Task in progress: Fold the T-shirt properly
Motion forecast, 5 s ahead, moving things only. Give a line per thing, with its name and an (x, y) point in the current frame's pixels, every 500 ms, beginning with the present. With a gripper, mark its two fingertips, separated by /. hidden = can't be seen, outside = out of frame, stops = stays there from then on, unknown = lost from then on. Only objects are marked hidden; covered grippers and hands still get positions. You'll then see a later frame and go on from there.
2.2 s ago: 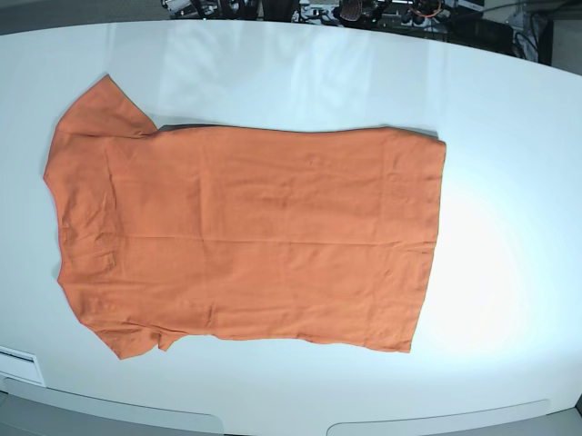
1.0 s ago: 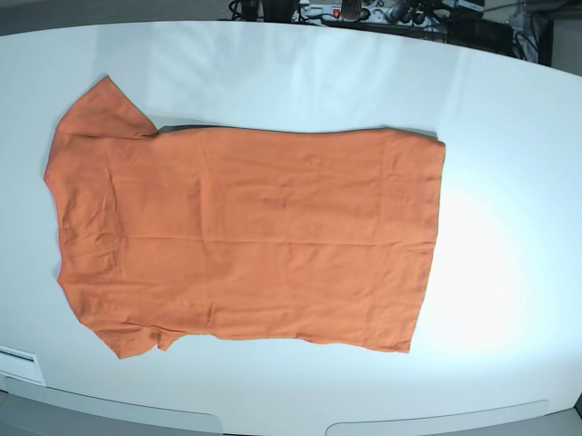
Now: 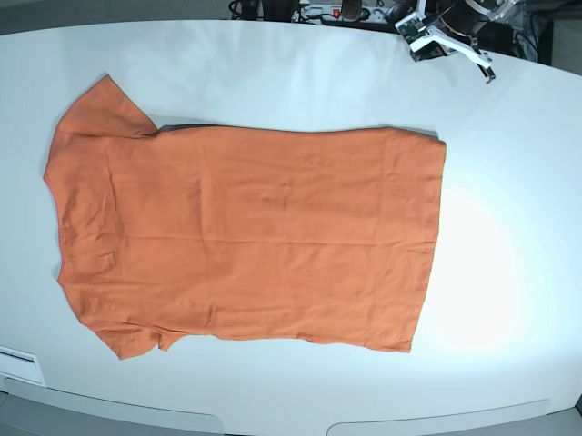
robot's left gripper: (417, 62)/(416, 62) (440, 124)/(440, 123) (438, 175)/(435, 133) (404, 154)/(409, 122) (405, 150)/(410, 124) (405, 143)/(406, 139) (404, 140)/(405, 138) (404, 140)/(405, 138) (404, 140)/(405, 138) (404, 140)/(404, 139) (411, 136)/(412, 134)
robot's right gripper: outside (141, 61)/(139, 62) (154, 85)/(152, 86) (154, 83)/(152, 84) (154, 83)/(152, 84) (153, 84)/(152, 85) (129, 93)/(101, 109) (111, 105)/(85, 119) (97, 119)/(73, 133) (83, 133)/(82, 134) (76, 129)/(74, 130)

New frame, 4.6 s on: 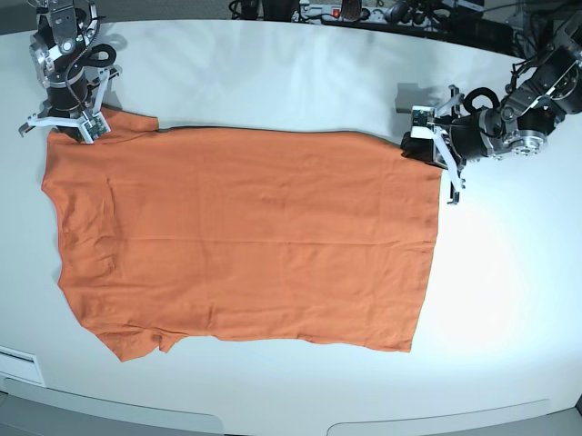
orange T-shirt: (236, 234) (242, 220) (240, 212) (239, 203) (237, 195) (237, 196) stops
robot's left gripper: (404, 140)/(404, 139) (416, 139)/(416, 138) (417, 98)/(418, 97) (415, 100)/(416, 99) (416, 153)/(416, 151) (405, 160)/(405, 159) (403, 187)/(403, 185) (406, 192)/(405, 191) (399, 207)/(395, 188) (414, 226)/(414, 225) (389, 196)/(389, 195)
robot's right gripper: (80, 136)/(79, 137) (74, 123)/(73, 124) (76, 71)/(74, 72) (56, 59)/(54, 59) (61, 117)/(59, 118) (68, 140)/(67, 141) (74, 150)/(73, 151) (73, 154)/(72, 154) (79, 165)/(54, 174) (71, 170)/(70, 171) (85, 151)/(83, 151)

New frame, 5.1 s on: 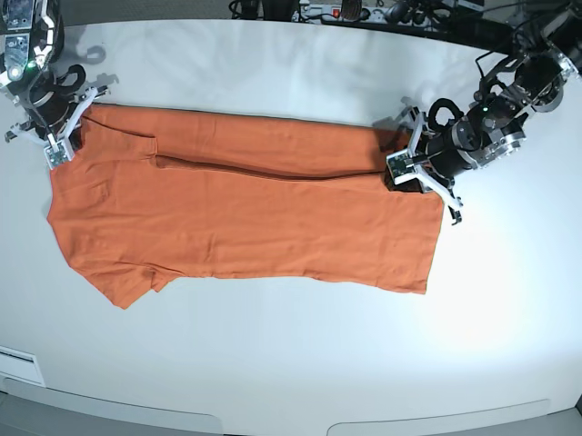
orange T-shirt: (236, 201) (237, 184) (236, 165) (230, 143) (224, 121) stops
robot's left gripper: (389, 192)/(389, 192) (387, 170)/(387, 169) (388, 123)/(388, 122) (385, 97)/(385, 97) (381, 101)/(381, 101) (389, 154)/(389, 153) (470, 252)/(470, 251) (475, 222)/(453, 217) (434, 224)/(413, 220) (401, 205)/(386, 199) (395, 202)/(394, 202)
robot's right gripper: (84, 151)/(82, 151) (93, 122)/(92, 122) (91, 75)/(89, 76) (75, 57)/(73, 57) (62, 57)/(61, 58) (39, 110)/(37, 111) (35, 120)/(33, 121) (42, 118)/(40, 119) (41, 119)/(39, 120) (40, 123)/(39, 124) (52, 151)/(50, 152)

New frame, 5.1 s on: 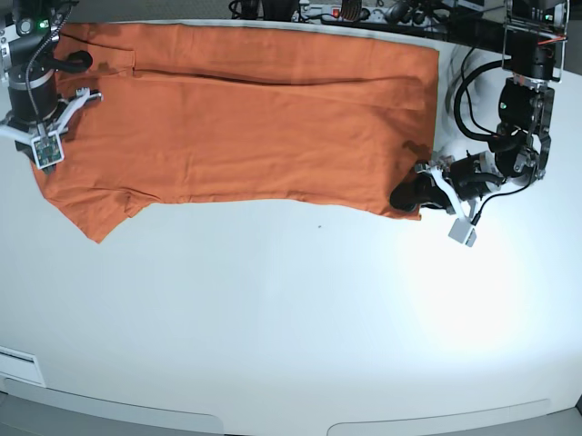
orange T-shirt: (224, 121) (224, 121) (224, 121) (224, 121) (229, 128) (227, 182) (220, 206) (224, 205) (229, 197) (232, 197) (230, 189)
robot's left gripper: (395, 202)/(394, 202) (397, 203)/(396, 203) (397, 204)/(396, 203) (397, 204)/(396, 203) (400, 212)/(398, 211) (405, 279)/(404, 278) (377, 298)/(376, 297) (391, 293)/(390, 292) (405, 268)/(404, 268) (409, 283)/(408, 282) (403, 264)/(402, 263)
robot's right gripper: (57, 171)/(55, 171) (74, 228)/(54, 230) (84, 251)/(71, 245) (112, 225)/(100, 223) (103, 244)/(101, 243) (82, 301)/(80, 301) (76, 328)/(74, 329) (85, 303)/(83, 303) (86, 259)/(84, 260) (85, 277)/(82, 278) (81, 263)/(79, 264)

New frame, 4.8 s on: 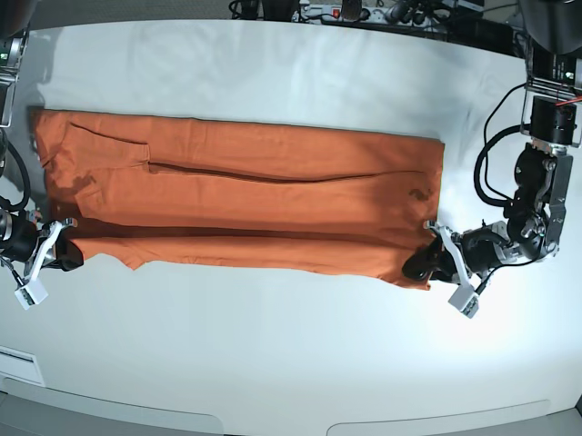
orange T-shirt: (232, 196) (227, 179) stops
robot's left gripper: (408, 274)/(407, 273) (399, 242)/(398, 241) (407, 227)/(406, 226) (410, 219)/(402, 208) (414, 218)/(402, 202) (451, 270)/(438, 256) (481, 248)/(480, 248) (474, 231)/(474, 231) (464, 222)/(464, 221) (484, 222)/(484, 222) (470, 193)/(450, 190)
robot's right gripper: (84, 267)/(82, 268) (75, 247)/(73, 248) (76, 226)/(74, 227) (87, 216)/(85, 217) (92, 231)/(76, 239) (80, 219)/(79, 219) (90, 207)/(89, 207) (6, 241)/(5, 242) (66, 185)/(65, 186) (94, 183)/(92, 184) (96, 172)/(95, 172)

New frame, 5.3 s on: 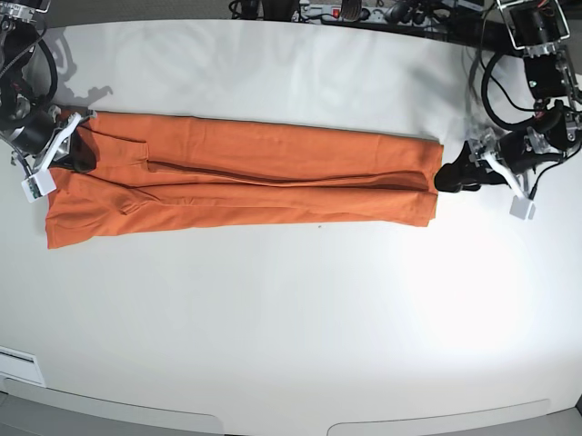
orange T-shirt: (225, 175) (225, 175) (225, 175) (225, 175) (227, 176) (228, 177) (228, 179) (218, 180) (196, 182) (183, 182) (182, 182)
robot's left gripper: (460, 189)/(439, 188) (428, 193)/(407, 193) (409, 195)/(389, 195) (412, 200)/(408, 200) (411, 201)/(408, 201) (410, 201)/(407, 201) (394, 194)/(392, 194) (371, 200)/(370, 199) (287, 219)/(285, 217) (255, 220)/(248, 215) (255, 225)/(246, 219)
robot's right gripper: (96, 172)/(95, 172) (96, 172)/(95, 173) (96, 172)/(95, 172) (96, 171)/(95, 171) (97, 176)/(96, 177) (88, 191)/(87, 191) (93, 179)/(92, 179) stops

